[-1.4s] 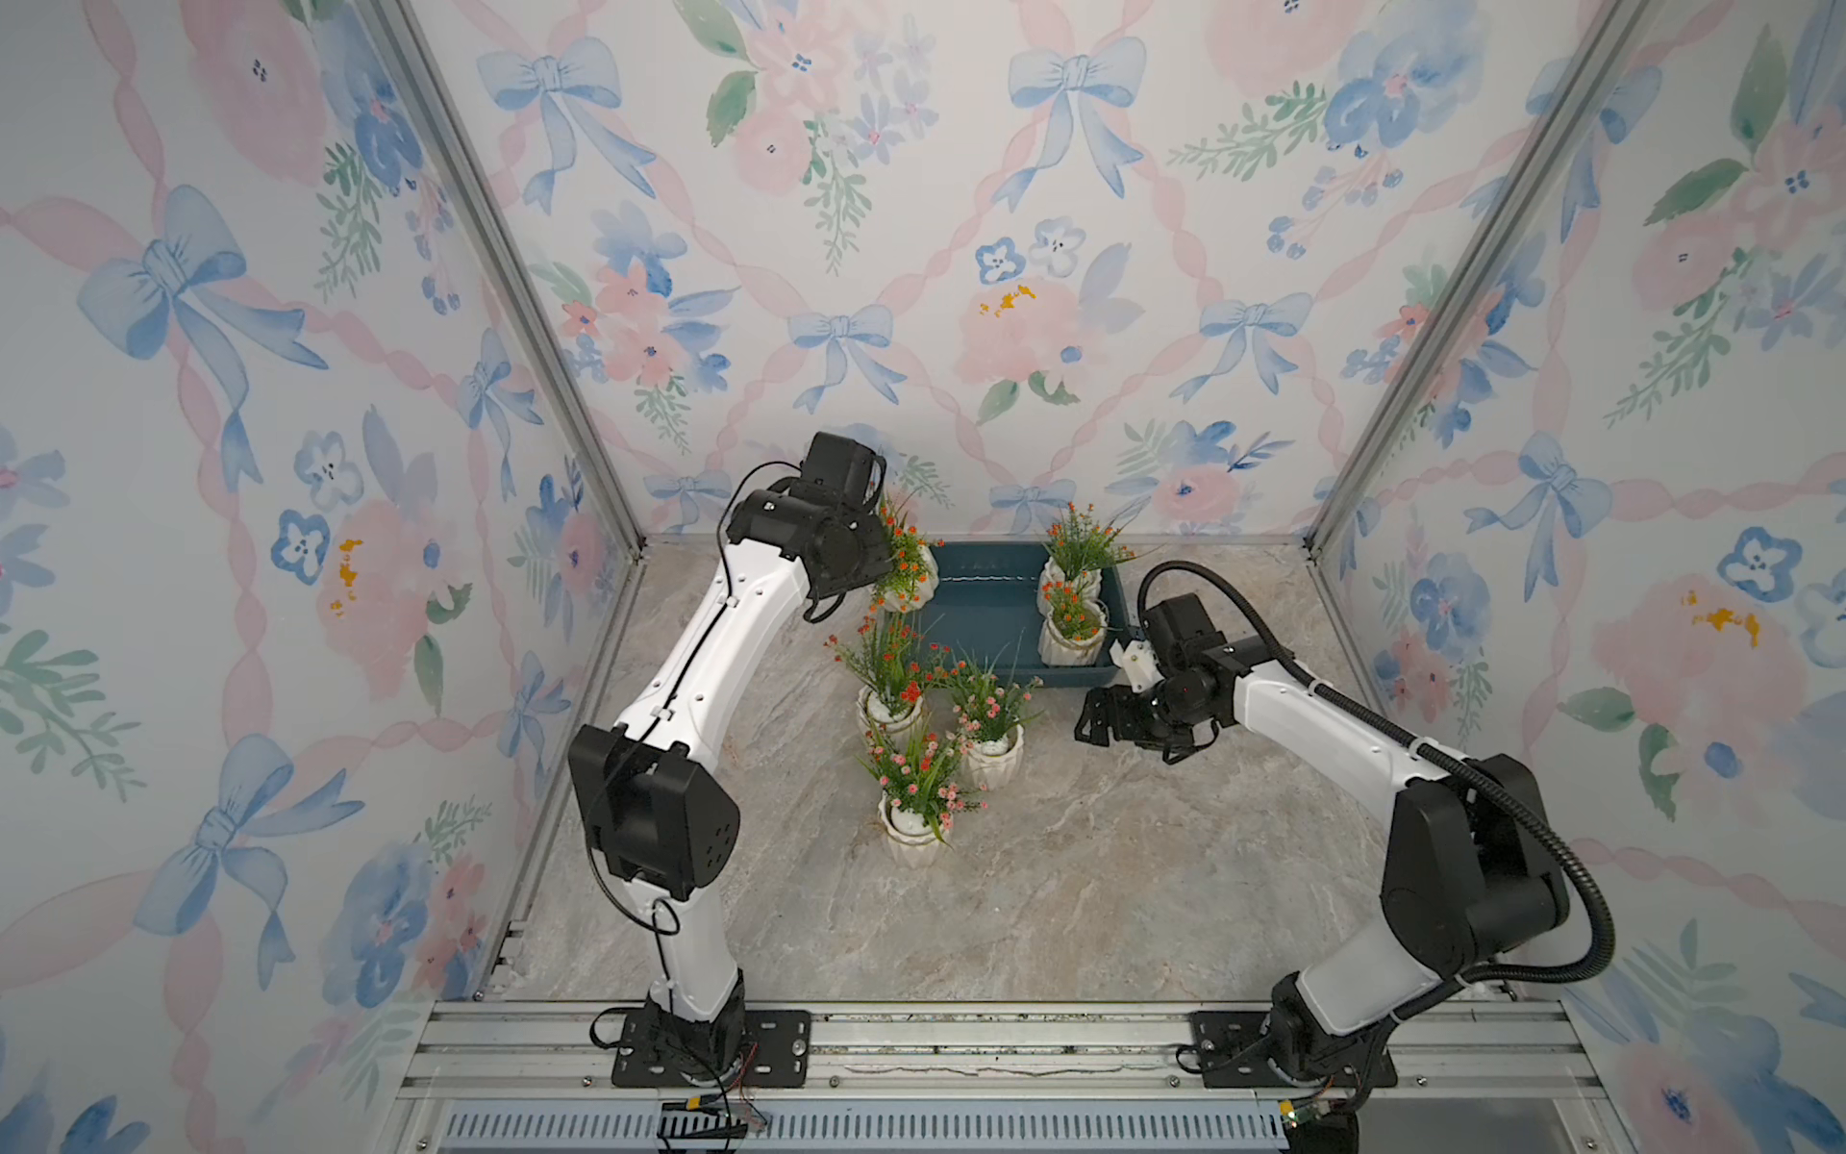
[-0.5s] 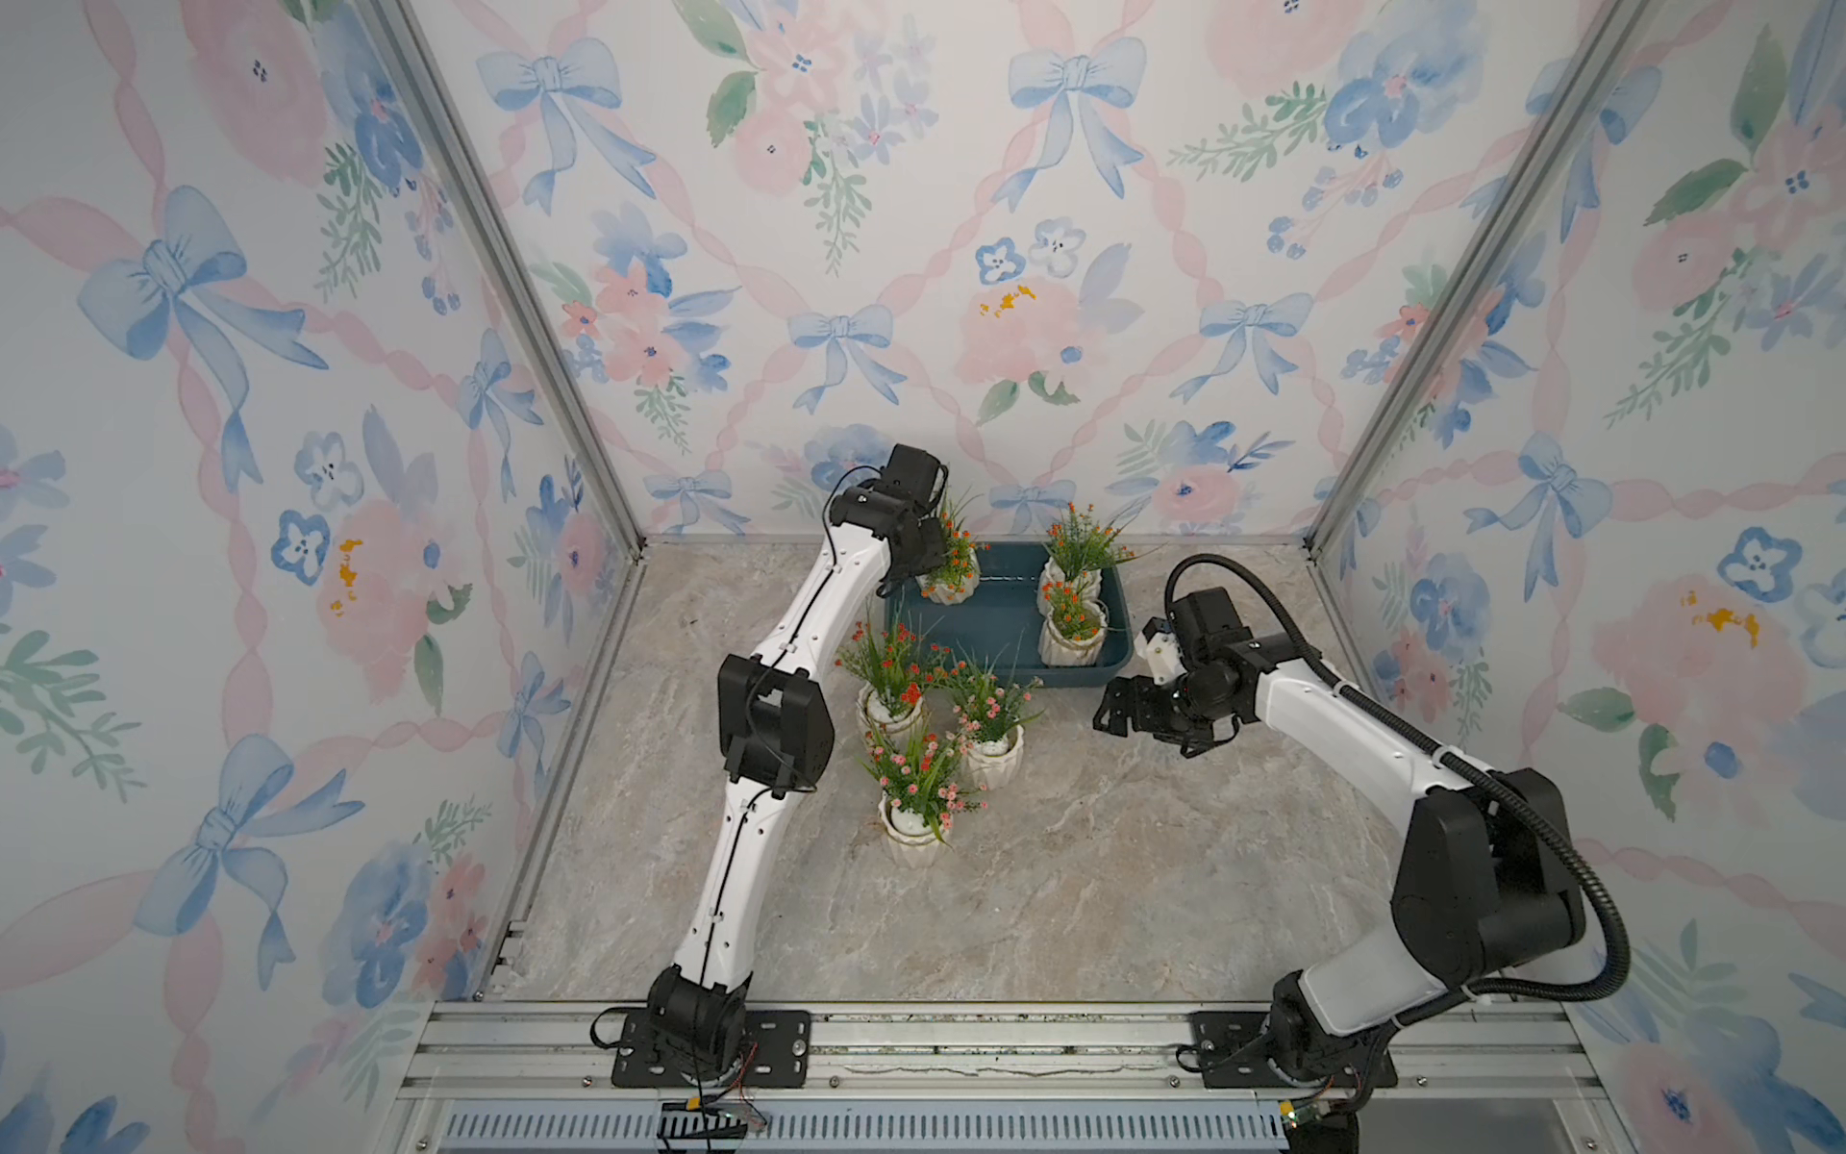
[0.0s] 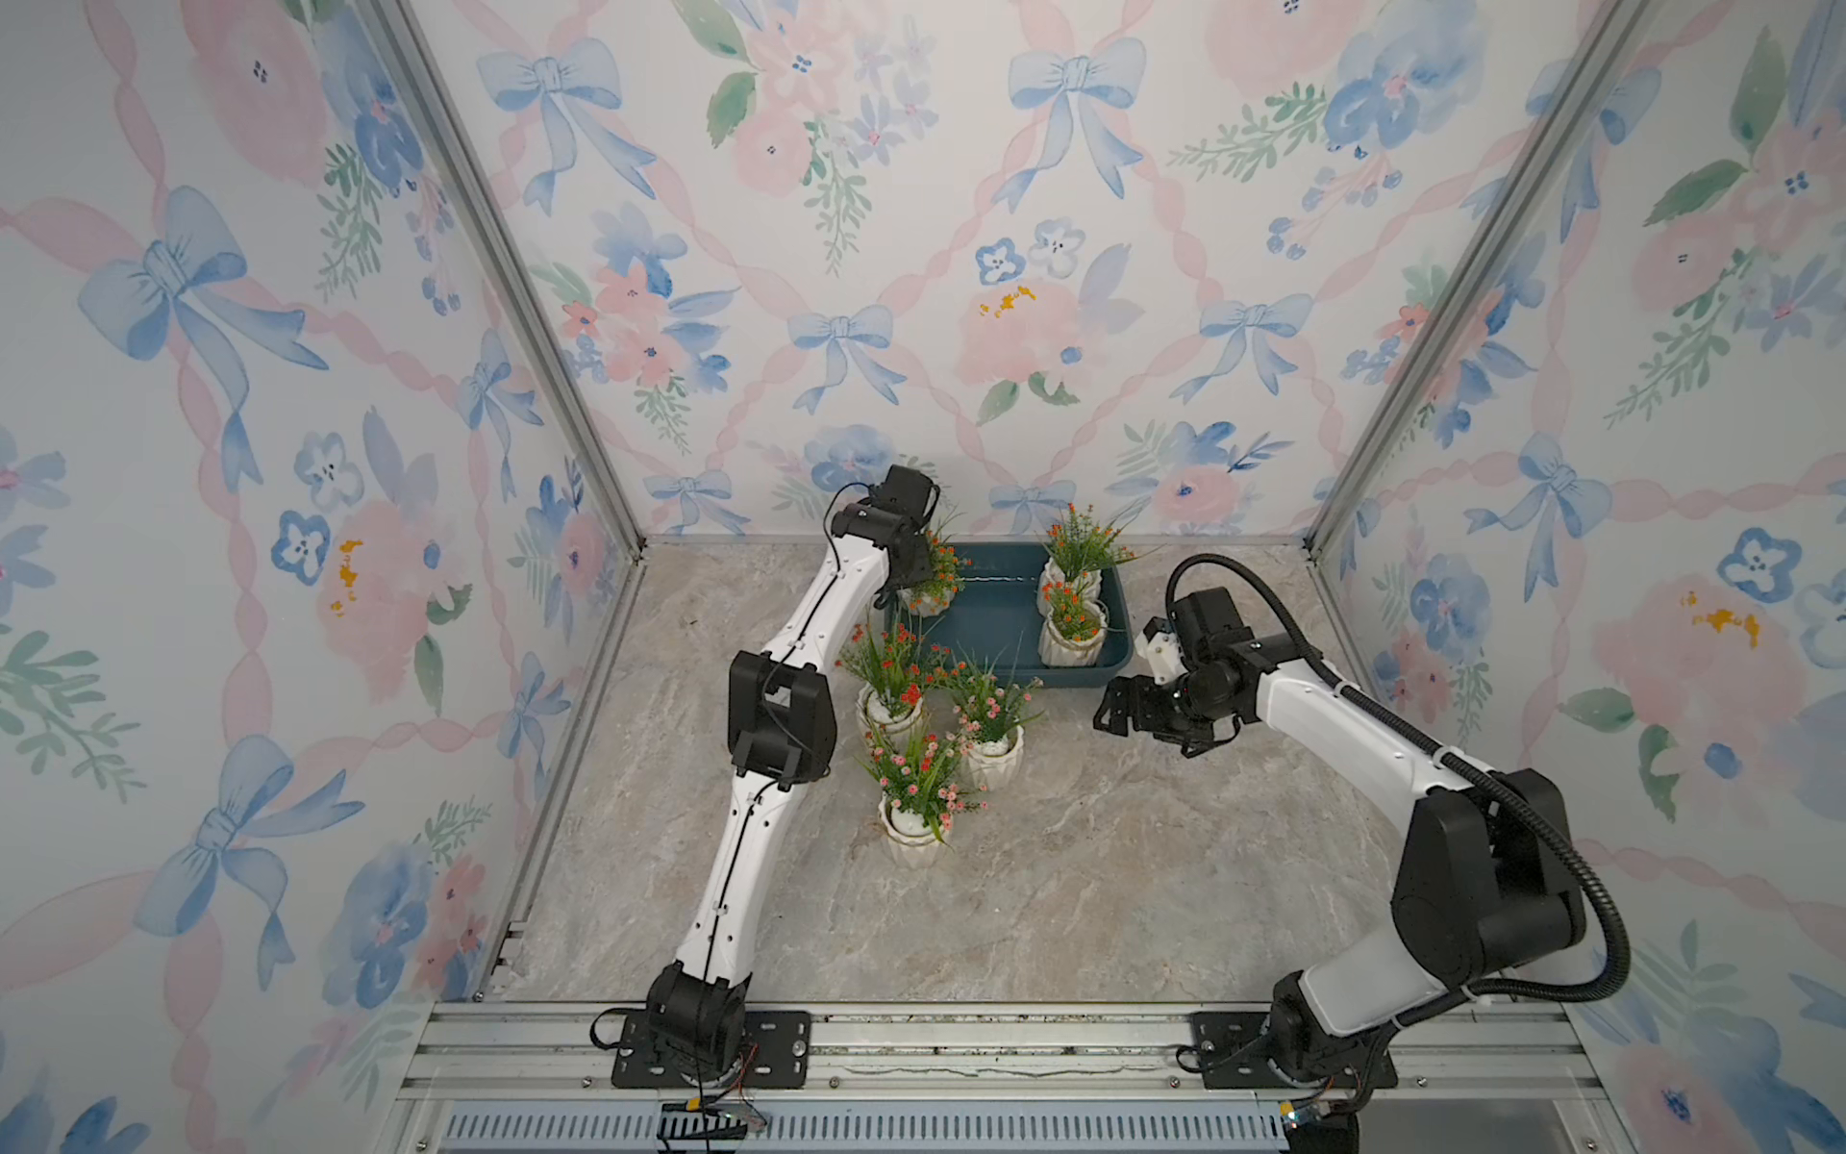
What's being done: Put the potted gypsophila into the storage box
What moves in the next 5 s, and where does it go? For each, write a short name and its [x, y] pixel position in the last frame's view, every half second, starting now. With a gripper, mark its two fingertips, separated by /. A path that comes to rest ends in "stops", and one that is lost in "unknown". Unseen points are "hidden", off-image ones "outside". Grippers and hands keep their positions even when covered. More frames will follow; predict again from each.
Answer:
robot's left gripper: [898, 575]/[903, 574] [900, 575]/[904, 574] [899, 575]/[904, 574] [896, 567]/[911, 562] [863, 550]/[900, 538] [795, 515]/[868, 492] [712, 632]/[789, 607] [730, 669]/[802, 645] stops
robot's right gripper: [1096, 723]/[1153, 733] [1095, 723]/[1152, 733] [1095, 723]/[1151, 733] [1094, 722]/[1151, 733] [1097, 726]/[1156, 736] [1102, 724]/[1173, 732] [1034, 730]/[1095, 737] [1003, 743]/[1052, 749] [1003, 747]/[1041, 751] stops

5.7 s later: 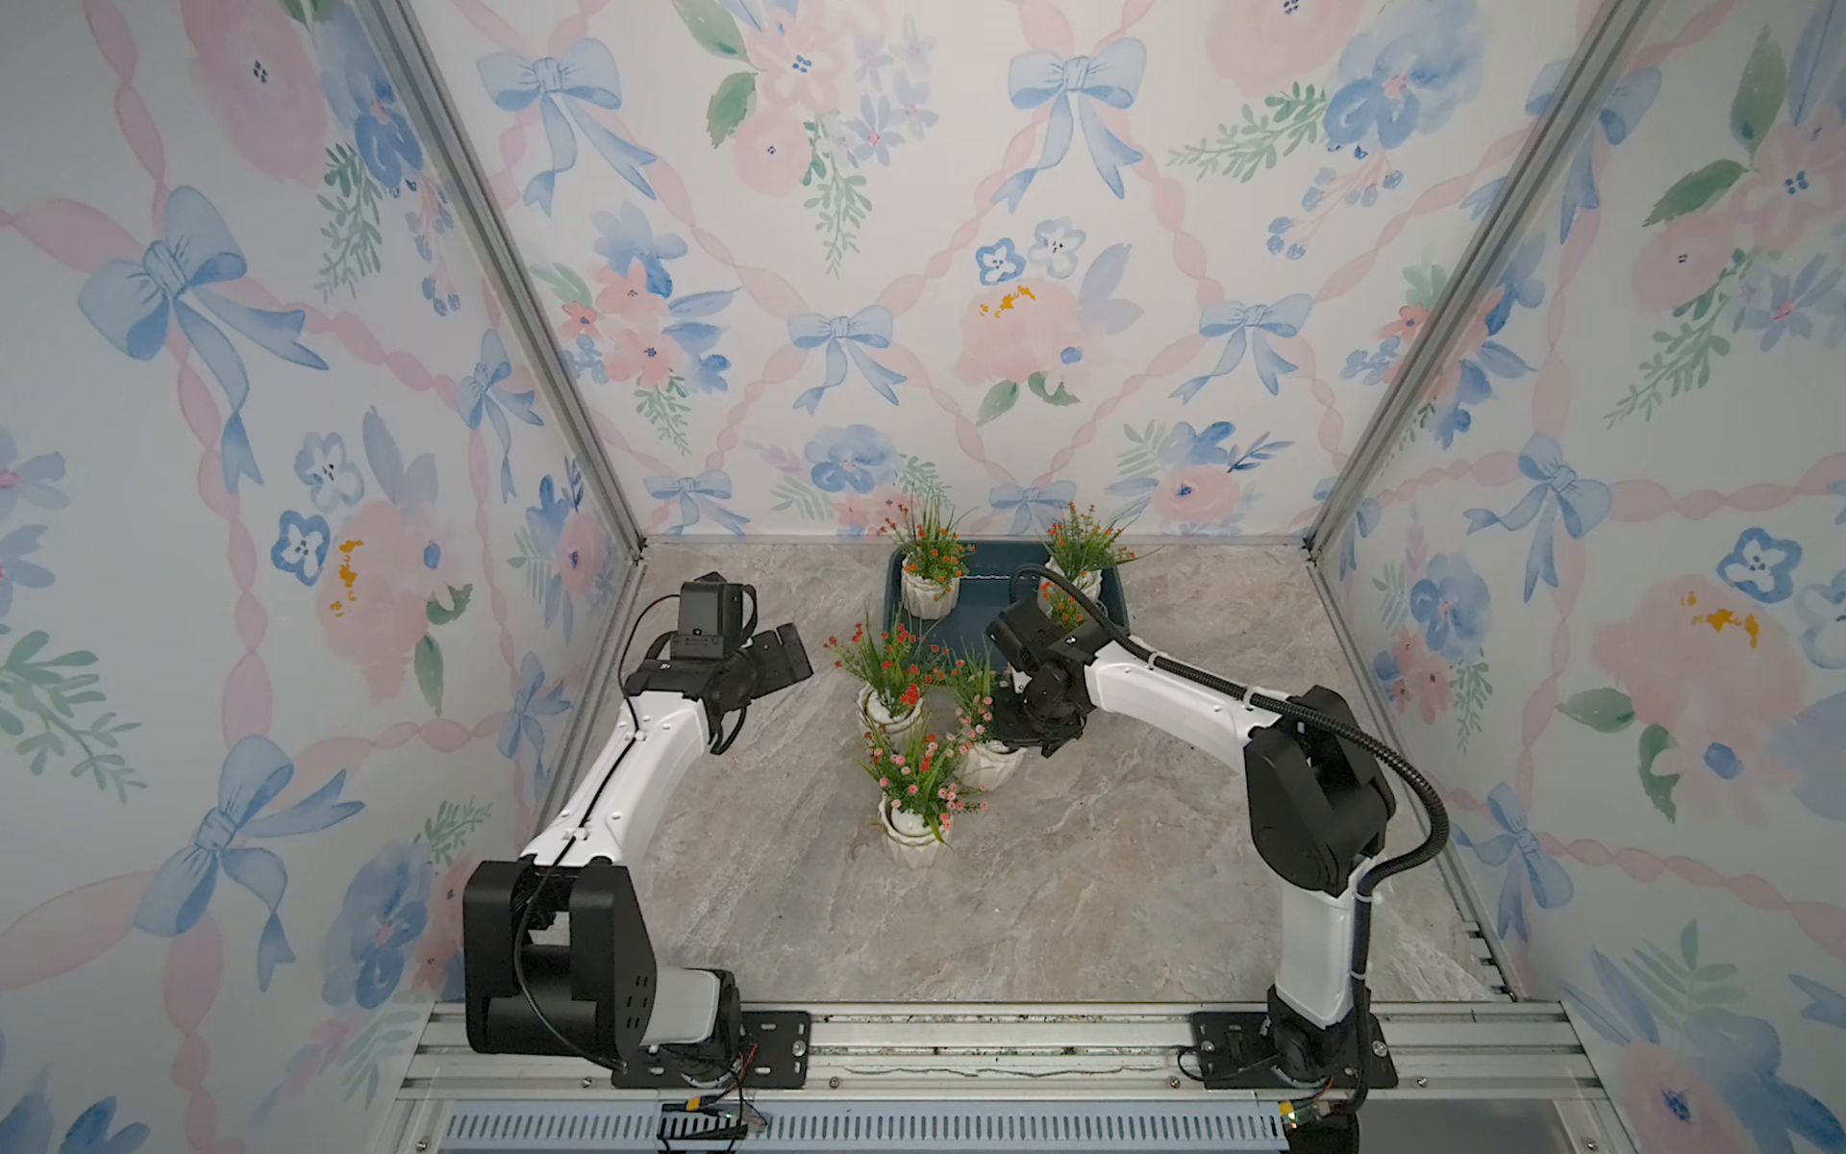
white potted gypsophila with small pink flowers: [989, 730] [995, 736] [992, 690] [1001, 624] [1011, 580] [1003, 572] stops
robot's right gripper: [1010, 740]/[1020, 739] [1018, 744]/[1028, 743] [1021, 688]/[1031, 685] [1034, 624]/[1044, 623] [1045, 590]/[1054, 592] [1029, 586]/[1038, 593] [1022, 591]/[1031, 600] [1019, 585]/[1027, 595] [1017, 579]/[1026, 592] [1013, 569]/[1025, 586] [1014, 557]/[1032, 578]

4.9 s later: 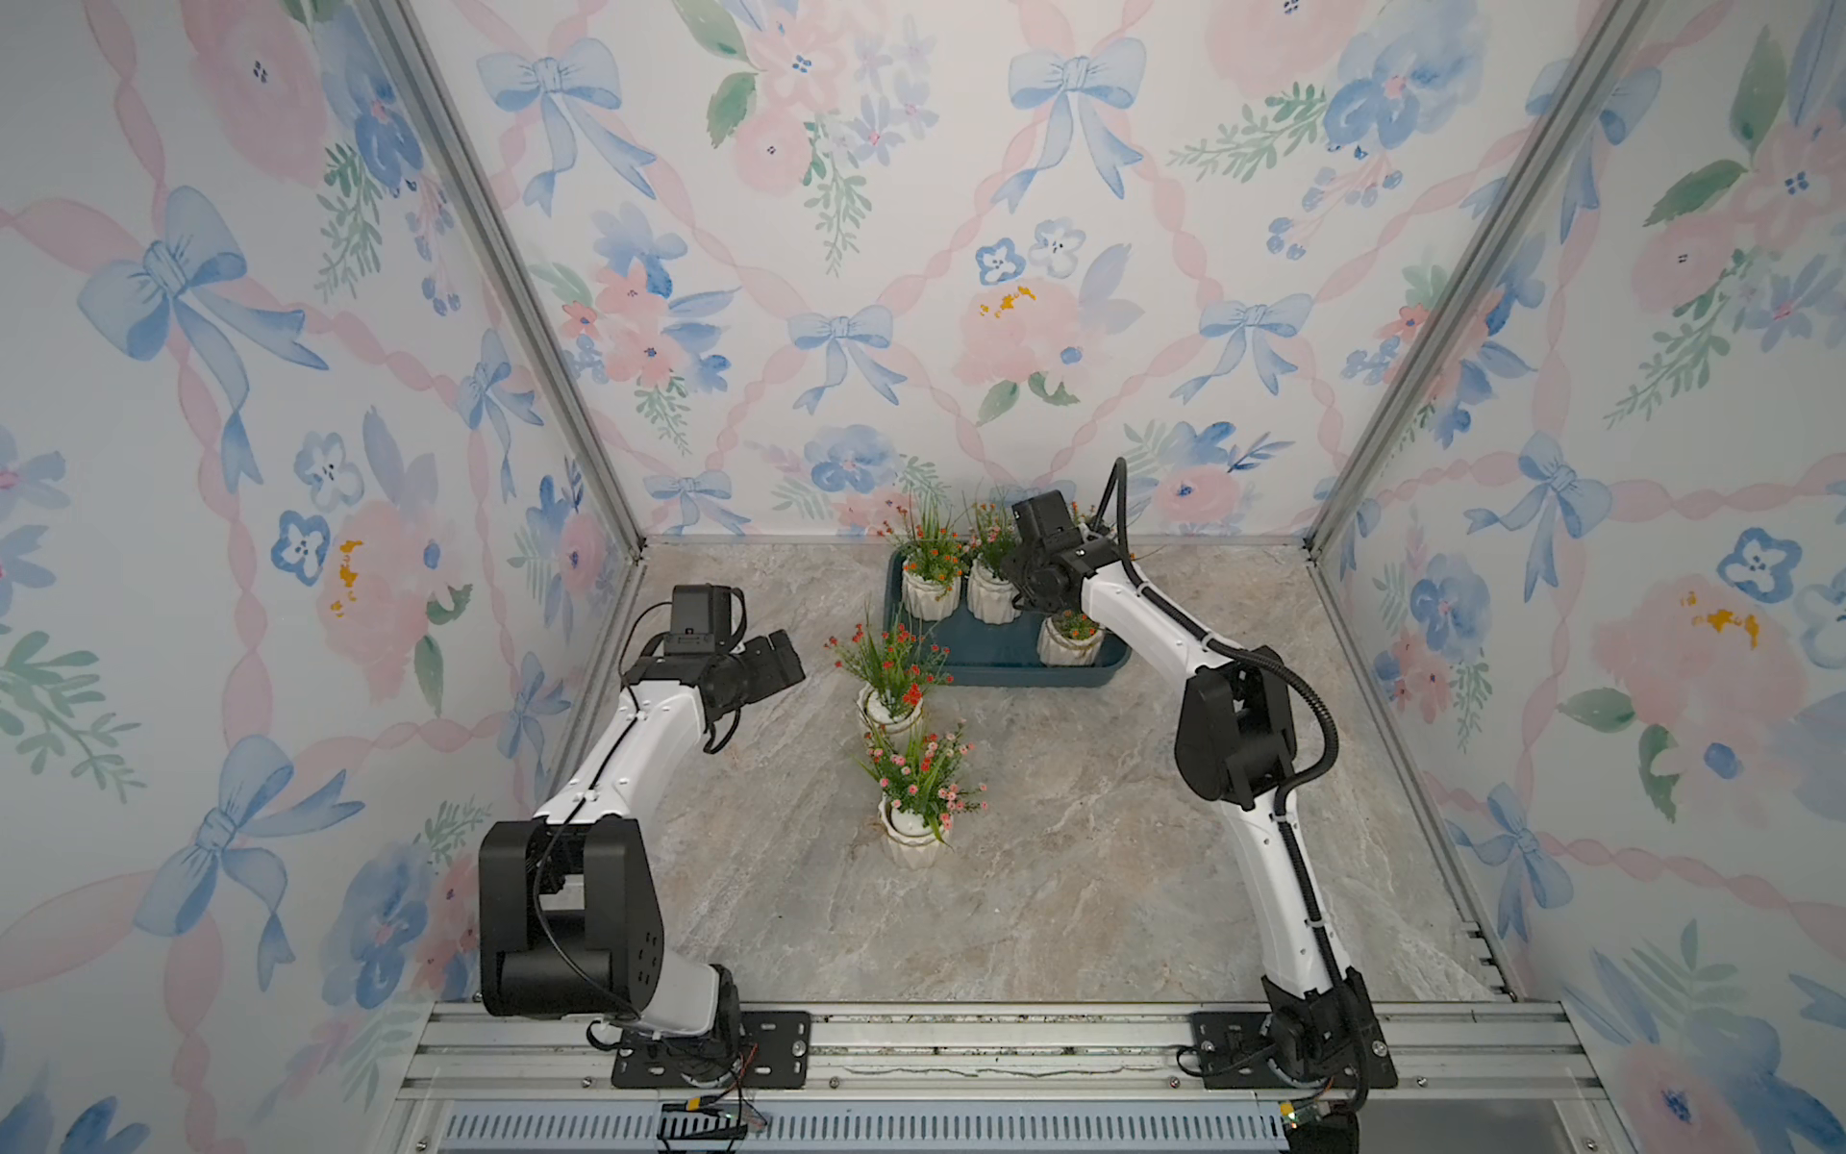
robot's left gripper: [737, 691]/[797, 661] [734, 695]/[795, 664] [750, 702]/[813, 673] [792, 722]/[850, 698] [821, 707]/[869, 690] [823, 702]/[863, 689] stops
robot's right gripper: [1015, 564]/[1032, 585] [994, 535]/[1029, 557] [1006, 597]/[1077, 601] [1073, 680]/[1145, 678] [1094, 697]/[1165, 700] [1093, 697]/[1164, 702] [1092, 701]/[1163, 707] stops

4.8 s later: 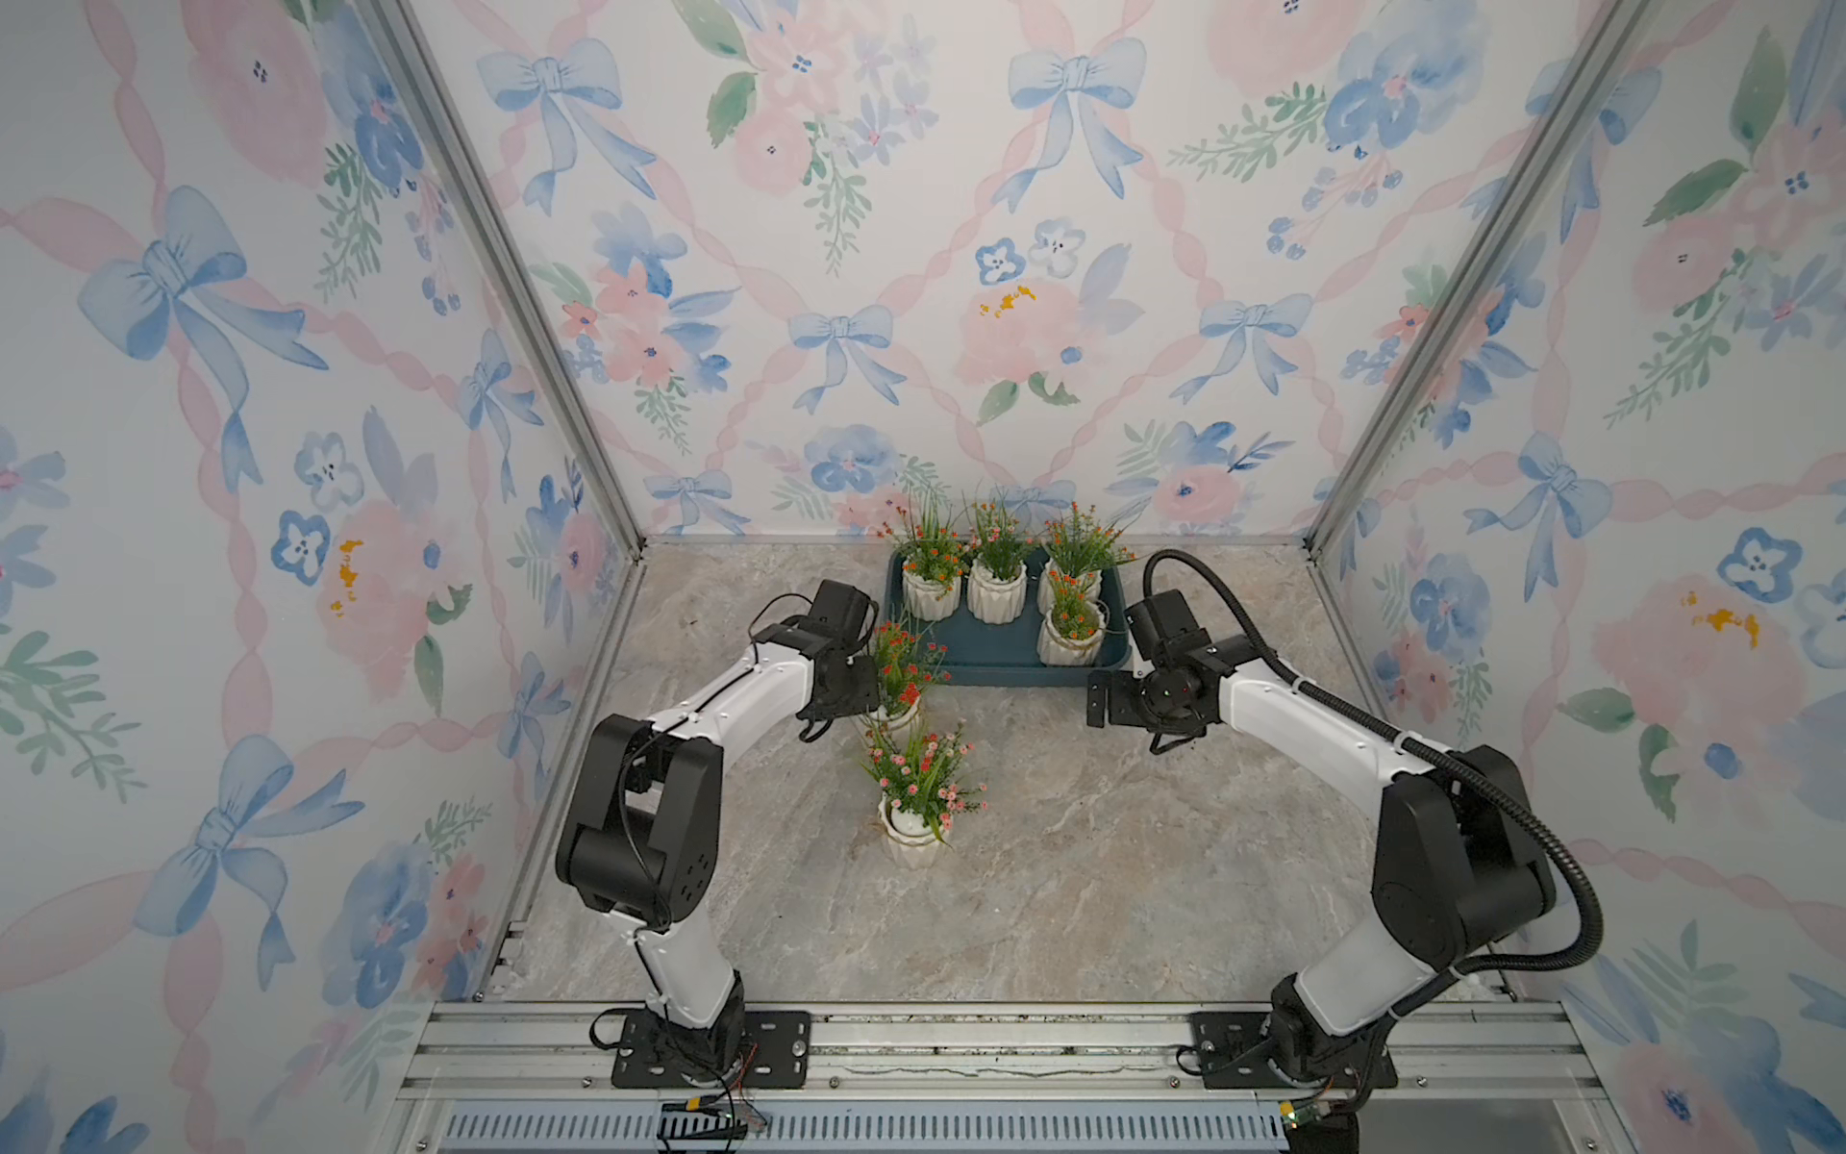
white potted gypsophila with orange-red flowers: [891, 687] [888, 684] [888, 681] [888, 681] [885, 683] [882, 678] [892, 637] [902, 596] [923, 587] [934, 604] [934, 613]
robot's left gripper: [835, 705]/[865, 699] [837, 701]/[865, 696] [839, 700]/[866, 695] [850, 698]/[864, 695] [853, 696]/[857, 695] [840, 706]/[845, 706] [840, 674]/[845, 674] [861, 583]/[865, 583] [902, 589]/[907, 589] [908, 606]/[913, 606] [909, 622]/[913, 622]

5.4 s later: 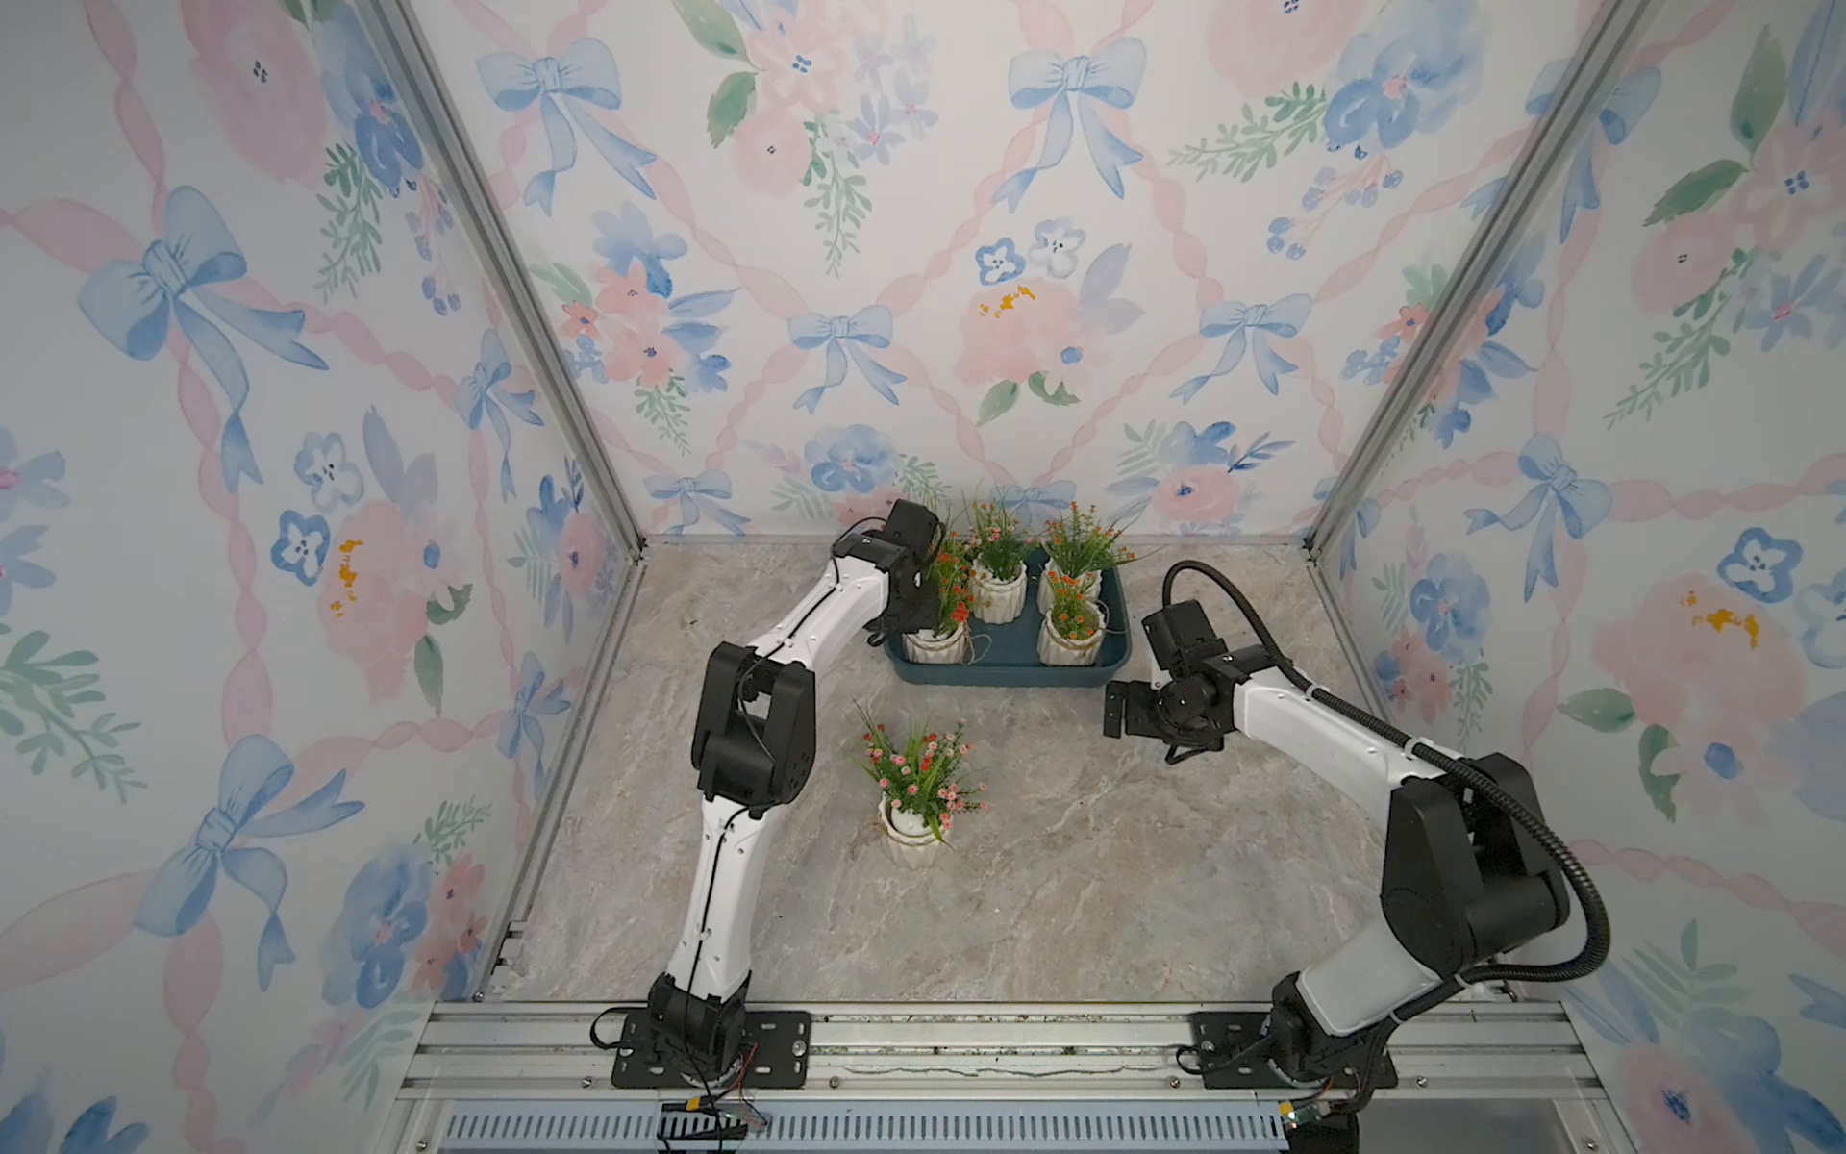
robot's left gripper: [908, 622]/[912, 622] [892, 612]/[929, 612] [860, 584]/[908, 582] [759, 610]/[819, 600] [686, 708]/[760, 680] [704, 796]/[770, 751] [759, 854]/[822, 798] [785, 876]/[848, 818] [806, 876]/[865, 812] [832, 871]/[890, 814] [853, 871]/[905, 824]
robot's right gripper: [1108, 721]/[1178, 732] [1108, 721]/[1178, 732] [1117, 724]/[1187, 734] [1088, 717]/[1156, 722] [1021, 748]/[1086, 736] [994, 776]/[1055, 763] [1017, 740]/[1078, 732] [1041, 719]/[1103, 715] [1045, 713]/[1106, 711] stops

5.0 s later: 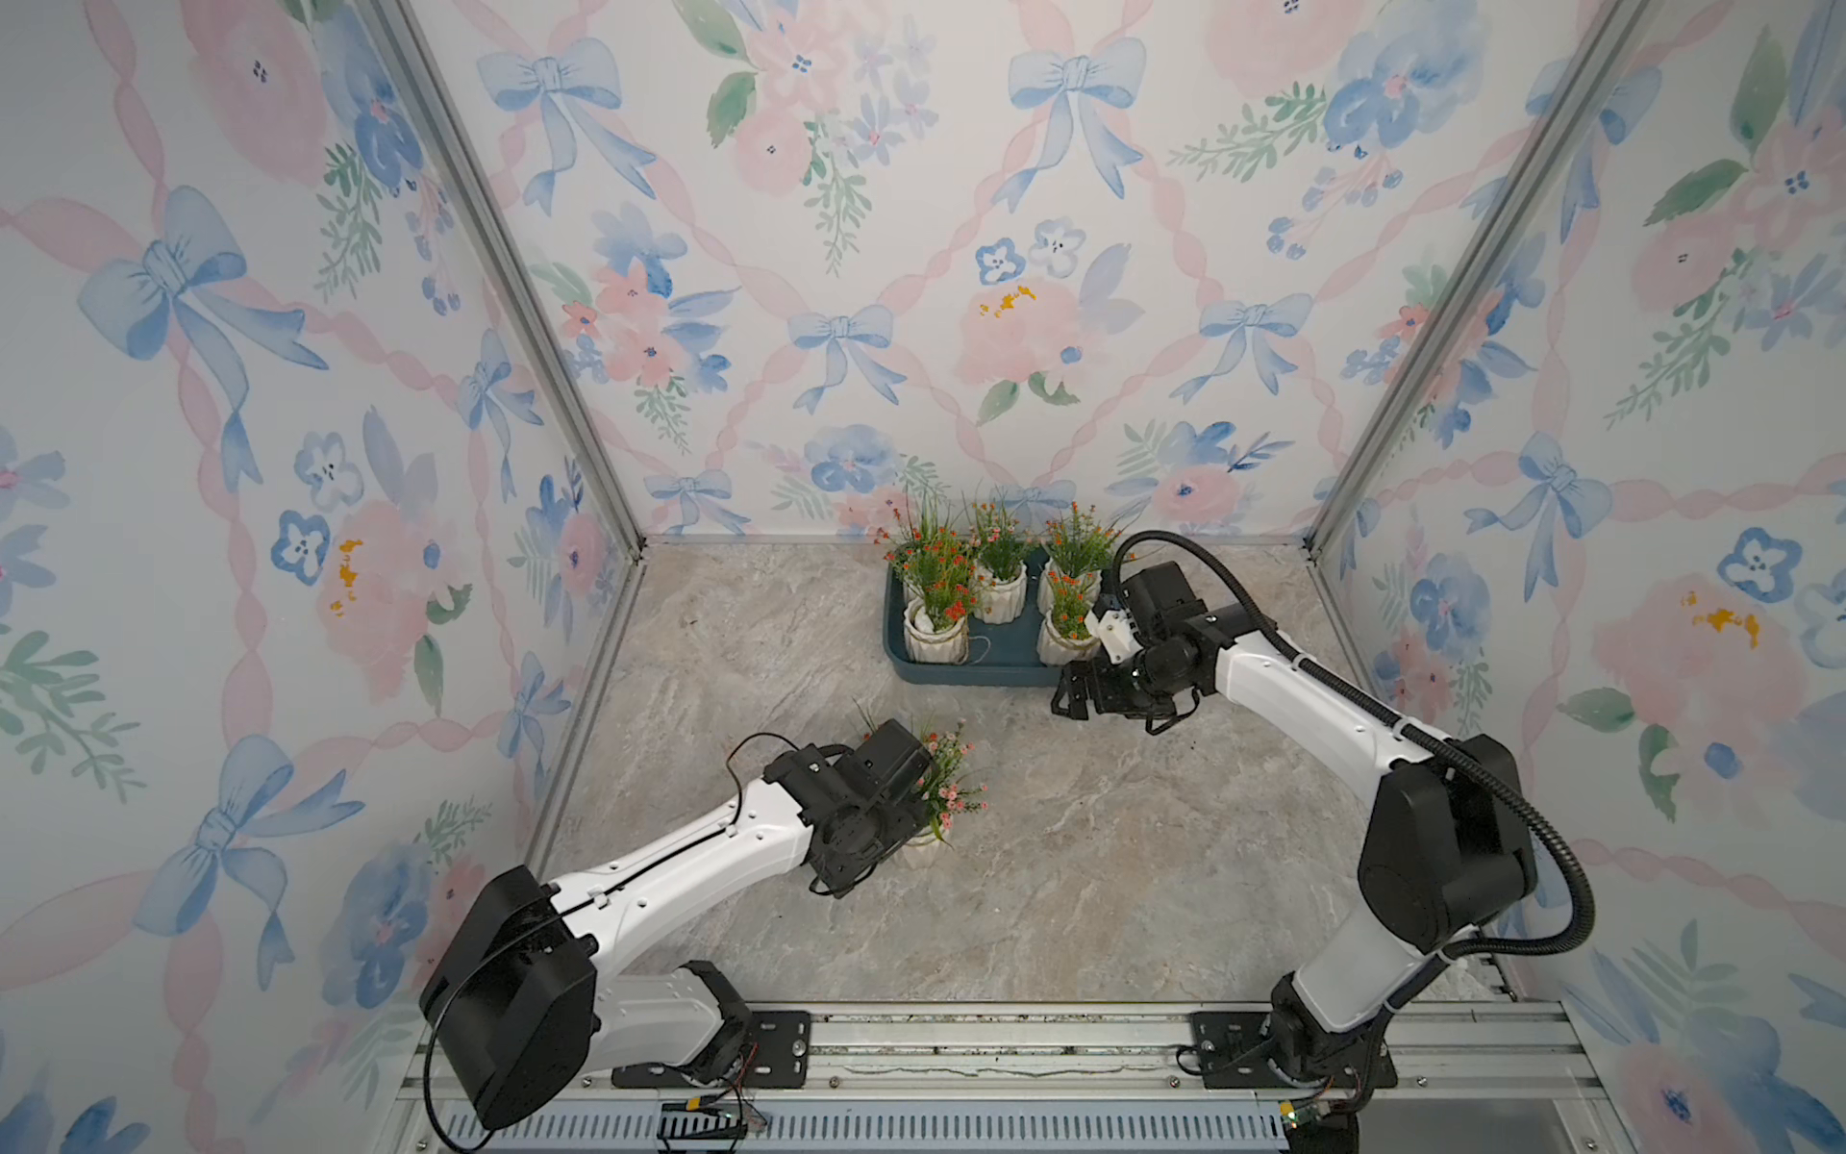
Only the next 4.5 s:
robot's left gripper: [853, 871]/[905, 824] [858, 864]/[903, 824] [870, 851]/[902, 825] [873, 844]/[893, 825] [875, 840]/[887, 829] [872, 838]/[883, 829] [875, 837]/[884, 831] [871, 838]/[878, 833] [871, 834]/[876, 831] [884, 789]/[889, 787]

